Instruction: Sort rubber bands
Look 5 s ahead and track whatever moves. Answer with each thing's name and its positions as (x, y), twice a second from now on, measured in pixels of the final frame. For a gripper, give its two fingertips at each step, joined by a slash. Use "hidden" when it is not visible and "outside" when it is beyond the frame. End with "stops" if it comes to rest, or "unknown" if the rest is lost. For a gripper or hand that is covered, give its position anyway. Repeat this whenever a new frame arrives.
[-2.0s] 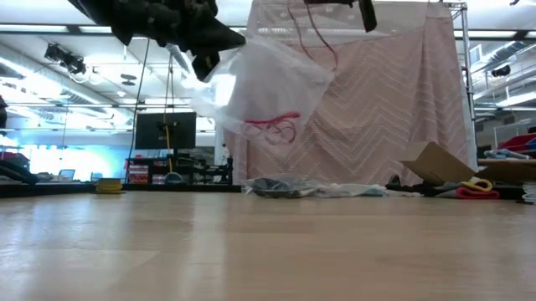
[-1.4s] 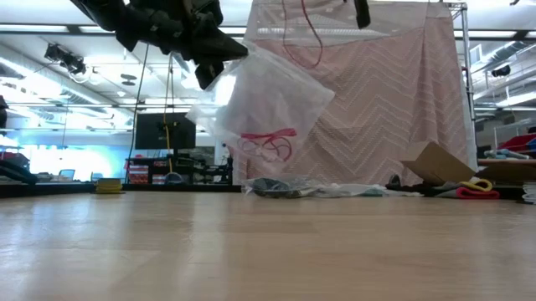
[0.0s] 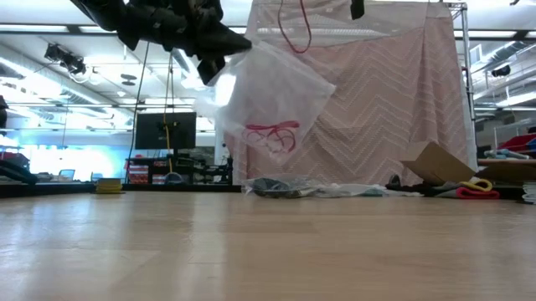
clear plastic zip bag: (265, 98) (272, 90) (279, 68) (272, 48) (263, 61) (253, 74) (261, 60) (255, 67) (258, 69) (258, 72) (258, 77)
red rubber band: (294, 18) (293, 21) (291, 27) (287, 41) (274, 55) (262, 69) (267, 67) (259, 82) (264, 87) (264, 92) (261, 99)
bunch of red rubber bands: (272, 135) (280, 123) (284, 100) (277, 82) (263, 93) (250, 105) (268, 93) (264, 102) (267, 105) (266, 109) (262, 115)
robot's left gripper: (251, 47)/(251, 47) (255, 37)/(255, 37) (258, 22)/(258, 22) outside (256, 5)/(256, 5) (250, 18)/(250, 18) (248, 22)/(248, 22) (247, 14)/(247, 14) (247, 14)/(247, 14) (245, 19)/(245, 19) (245, 21)/(245, 20)
robot's right gripper: outside outside outside (301, 8)/(301, 8) (288, 33)/(288, 33) (261, 39)/(263, 46) outside/(279, 22) (277, 5)/(280, 23) outside/(268, 16) (244, 10)/(247, 26) (247, 19)/(247, 22)

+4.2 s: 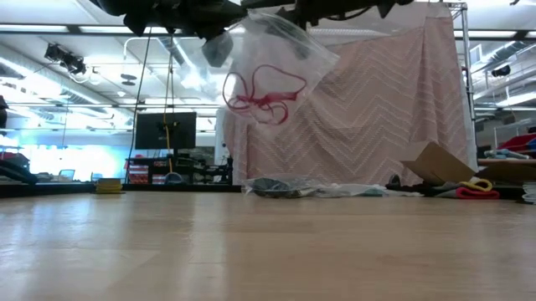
clear plastic zip bag: (258, 70) (259, 74) (255, 81) (257, 93) (265, 100) (260, 94) (261, 93) (261, 91) (261, 91) (266, 94) (271, 96)
red rubber band: (264, 88) (264, 95) (255, 102) (255, 114) (265, 125) (260, 118) (262, 118) (261, 116) (261, 116) (267, 119) (272, 119)
bunch of red rubber bands: (266, 105) (266, 111) (255, 118) (256, 132) (267, 140) (261, 134) (263, 133) (262, 132) (262, 131) (268, 134) (274, 133)
robot's left gripper: (247, 15)/(247, 15) (245, 19)/(245, 19) (246, 22)/(246, 22) (245, 25)/(245, 25) (246, 15)/(246, 15) (243, 39)/(238, 26) (248, 34)/(246, 27) (251, 38)/(248, 29) (253, 32)/(250, 23) (254, 31)/(251, 22) (255, 36)/(255, 36)
robot's right gripper: (244, 7)/(247, 25) (245, 14)/(247, 22) (249, 26)/(250, 27) (253, 33)/(253, 34) (257, 42)/(257, 42) (254, 35)/(254, 35) (253, 34)/(253, 34) (252, 31)/(252, 31) (254, 34)/(254, 34) (254, 36)/(254, 36) (257, 42)/(257, 42)

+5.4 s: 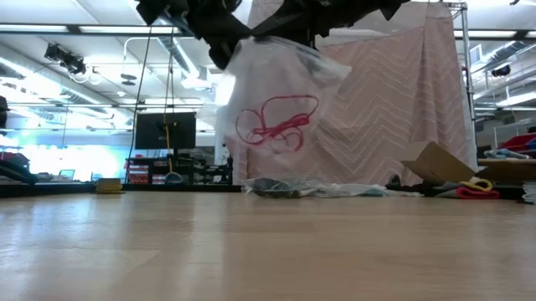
clear plastic zip bag: (275, 97) (279, 103) (270, 94) (265, 90) (265, 90) (264, 92) (259, 94) (245, 90) (232, 81) (225, 77) (221, 77)
red rubber band: (276, 118) (283, 127) (272, 120) (266, 116) (265, 116) (264, 117) (257, 120) (242, 114) (228, 102) (220, 98) (215, 100)
bunch of red rubber bands: (279, 131) (287, 140) (276, 132) (269, 129) (268, 129) (266, 131) (258, 134) (242, 129) (228, 116) (221, 111) (217, 112)
robot's left gripper: (248, 36)/(248, 36) (232, 33)/(232, 33) (248, 27)/(243, 16) (250, 41)/(245, 26) (248, 34)/(248, 33) (248, 32)/(248, 32) (247, 32)/(247, 32) (247, 29)/(247, 29) (227, 31)/(227, 31) (216, 34)/(216, 34) (213, 33)/(213, 33)
robot's right gripper: (256, 41)/(256, 41) (258, 42)/(258, 42) (255, 38)/(255, 38) (252, 32)/(252, 32) (252, 34)/(252, 34) (253, 34)/(253, 36) (255, 40)/(256, 42) (257, 43)/(258, 45) (260, 48)/(261, 50) (256, 44)/(257, 47) (245, 20)/(249, 34)

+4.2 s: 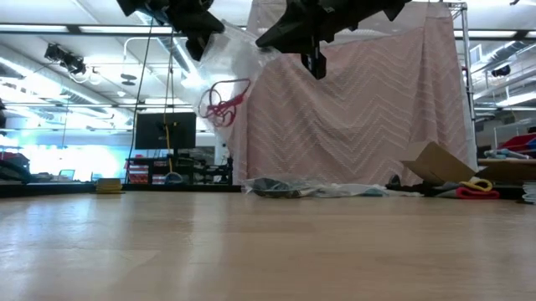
clear plastic zip bag: (228, 77) (223, 77) (219, 78) (228, 86) (252, 117) (262, 157) (265, 180) (264, 185) stops
red rubber band: (224, 97) (218, 99) (213, 100) (221, 113) (249, 137) (266, 169) (271, 186) stops
bunch of red rubber bands: (224, 110) (220, 111) (216, 113) (225, 126) (255, 148) (265, 175) (267, 190) stops
robot's left gripper: (223, 29)/(223, 29) (216, 40)/(216, 40) (212, 28)/(212, 28) (215, 25)/(215, 25) (251, 68)/(251, 68) (272, 120)/(272, 120) (254, 150)/(257, 145) (252, 81)/(253, 71) outside outside outside
robot's right gripper: (260, 48)/(261, 50) (247, 25)/(249, 32) (244, 13)/(248, 32) (263, 37)/(268, 57) (297, 16)/(300, 31) (304, 13)/(306, 29) (304, 21)/(307, 35) (307, 20)/(309, 34) outside outside outside

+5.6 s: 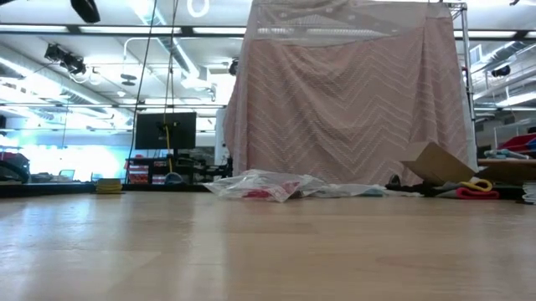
robot's left gripper: outside outside outside (122, 2)/outside (137, 33)/(127, 16) (137, 34)/(128, 17) (137, 33)/(127, 16) outside outside stops
robot's right gripper: outside outside outside outside (437, 30)/(436, 31) (435, 38)/(435, 39) stops

